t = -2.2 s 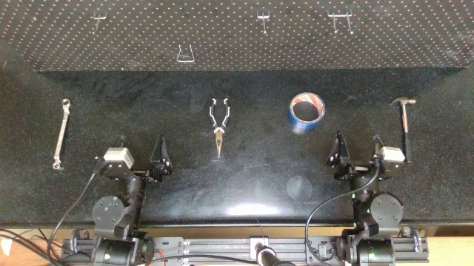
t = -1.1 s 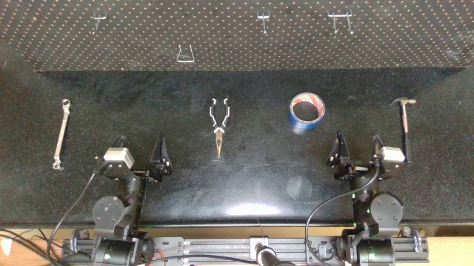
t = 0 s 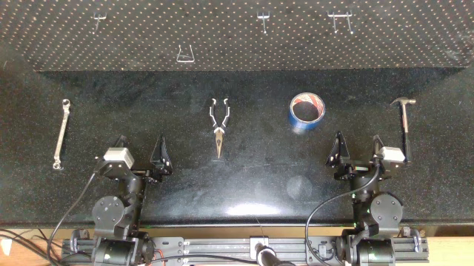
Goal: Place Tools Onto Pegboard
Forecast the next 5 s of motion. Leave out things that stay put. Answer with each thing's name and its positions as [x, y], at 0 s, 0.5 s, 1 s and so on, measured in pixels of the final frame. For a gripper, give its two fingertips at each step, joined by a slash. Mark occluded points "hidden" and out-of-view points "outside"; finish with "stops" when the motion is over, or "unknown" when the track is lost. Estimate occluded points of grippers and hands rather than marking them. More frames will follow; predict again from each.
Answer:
left gripper: [123, 135]/[162, 134] [123, 135]/[162, 134] [122, 135]/[163, 135] [122, 137]/[162, 139] [97, 136]/[134, 138] [66, 134]/[100, 135] [51, 135]/[81, 135] [51, 136]/[76, 136] [55, 135]/[77, 135] [58, 132]/[76, 132] [60, 132]/[69, 132]

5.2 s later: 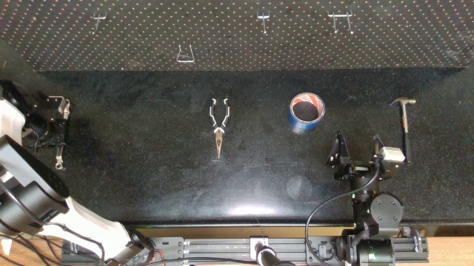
silver ring wrench: [63, 134] [23, 110] [72, 111] [99, 78] [98, 72] [105, 67] [108, 65] [108, 61] [111, 49] [113, 42] [113, 42]
left gripper: [61, 132]/[67, 132] [20, 108]/[26, 108] [69, 109]/[75, 108] [96, 77]/[102, 76] [95, 70]/[101, 69] [102, 66]/[108, 65] [105, 64]/[111, 64] [104, 60]/[111, 59] [104, 68]/[127, 66] [150, 102]/[185, 102] [186, 120]/[221, 120]

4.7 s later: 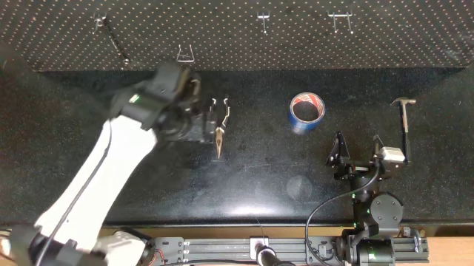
needle-nose pliers: [219, 126] [219, 126] [219, 126] [219, 126] [219, 126] [219, 126] [219, 126] [220, 126] [220, 124] [221, 96] [184, 87]
left gripper: [181, 120]/[216, 120] [189, 119]/[223, 119] [198, 118]/[231, 118] [206, 117]/[238, 117] [205, 115]/[234, 115] [207, 115]/[236, 116] [208, 114]/[235, 115] [211, 114]/[230, 115] [212, 113]/[228, 114] [212, 84]/[229, 84] [174, 75]/[192, 74]

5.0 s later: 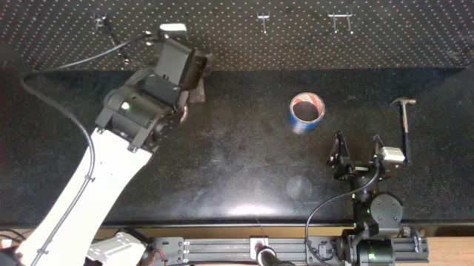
needle-nose pliers: [184, 87] [182, 73] [181, 63] [186, 66] hidden hidden hidden hidden [183, 54] stops
left gripper: [174, 75]/[192, 74] [171, 62]/[189, 61] [170, 53]/[188, 51] [175, 56]/[192, 55] [174, 58]/[192, 56] [173, 57]/[190, 56] [172, 55]/[190, 53] [169, 53]/[191, 52] [147, 65]/[178, 63] [96, 110]/[140, 113] [122, 124]/[163, 133]

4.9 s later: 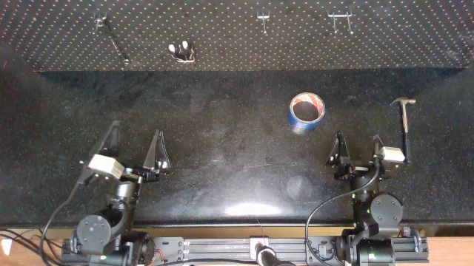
left gripper: [118, 121]/[159, 130] [132, 133]/[171, 140] [117, 134]/[157, 135] stops
right gripper: [339, 131]/[376, 134] [339, 131]/[376, 134] [339, 131]/[376, 134] [339, 131]/[376, 135] [335, 128]/[372, 131] [315, 110]/[352, 110] [284, 114]/[318, 108] [277, 115]/[308, 107] [275, 115]/[303, 108] [279, 116]/[298, 111] [285, 114]/[291, 113]

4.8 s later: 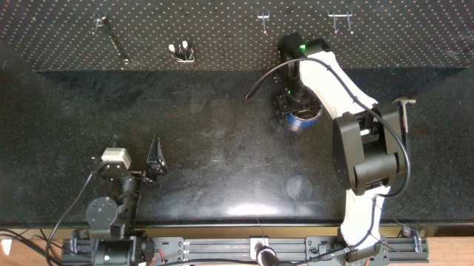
blue tape roll: [304, 110] [303, 112] hidden [314, 79] [295, 68] [278, 54] [266, 43] [264, 40] [268, 36] [268, 32] [269, 29]
right gripper: [285, 114]/[291, 112] [284, 115]/[290, 113] [287, 92]/[293, 92] [293, 77]/[298, 78] [273, 66]/[279, 67] [255, 53]/[261, 54] [244, 43]/[250, 43] [241, 40]/[247, 40] [245, 36]/[251, 36] [245, 33]/[251, 33] [246, 30]/[252, 30]

